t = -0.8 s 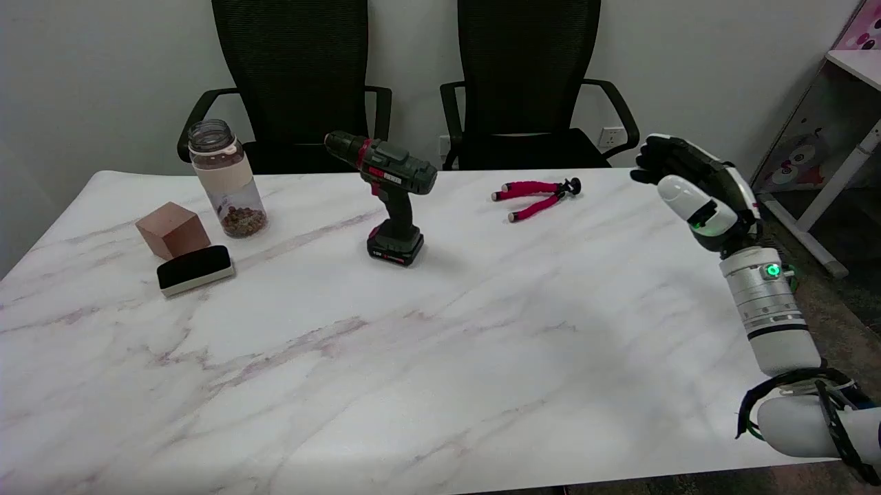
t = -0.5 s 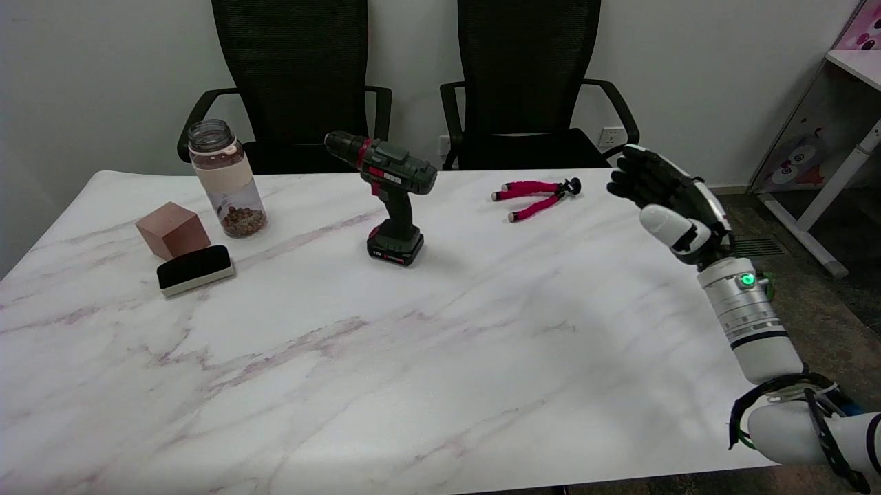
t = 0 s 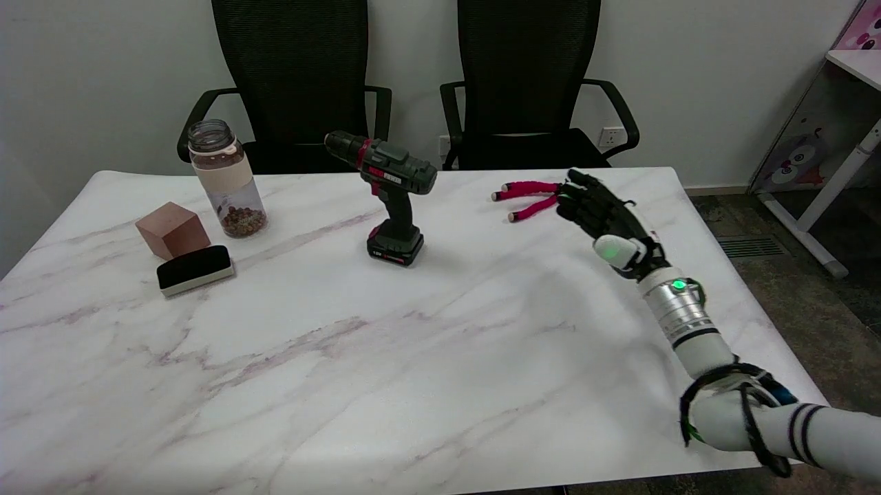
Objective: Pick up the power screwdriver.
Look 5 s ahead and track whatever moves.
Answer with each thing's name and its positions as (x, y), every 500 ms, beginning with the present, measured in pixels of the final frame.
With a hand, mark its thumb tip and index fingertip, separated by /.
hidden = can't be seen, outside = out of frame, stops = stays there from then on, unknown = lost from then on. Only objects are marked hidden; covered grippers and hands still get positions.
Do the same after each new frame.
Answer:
five-fingered robot hand: (596, 246)/(570, 172) (522, 232)/(500, 173) (461, 214)/(445, 164) (432, 212)/(423, 166) (406, 212)/(402, 169) (389, 216)/(390, 173) (372, 217)/(383, 176) (358, 223)/(375, 181) (357, 223)/(369, 185) (364, 211)/(373, 186) (367, 201)/(373, 182)

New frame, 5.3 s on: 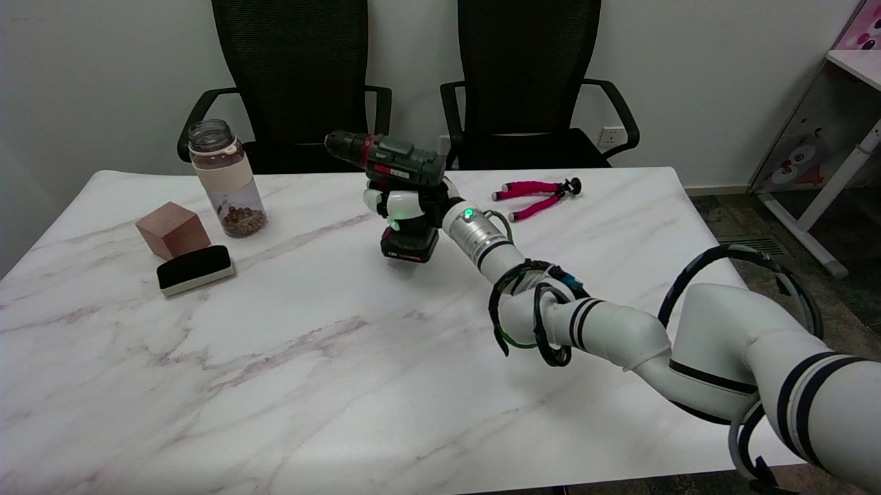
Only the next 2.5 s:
black and red power screwdriver: (398, 190) (390, 156) (392, 139) (413, 138) (484, 159) (530, 169)
five-fingered robot hand: (368, 195)/(372, 179) (353, 164)/(359, 146) (349, 148)/(358, 128) (365, 149)/(378, 126) (433, 172)/(447, 147) (479, 183)/(493, 157)

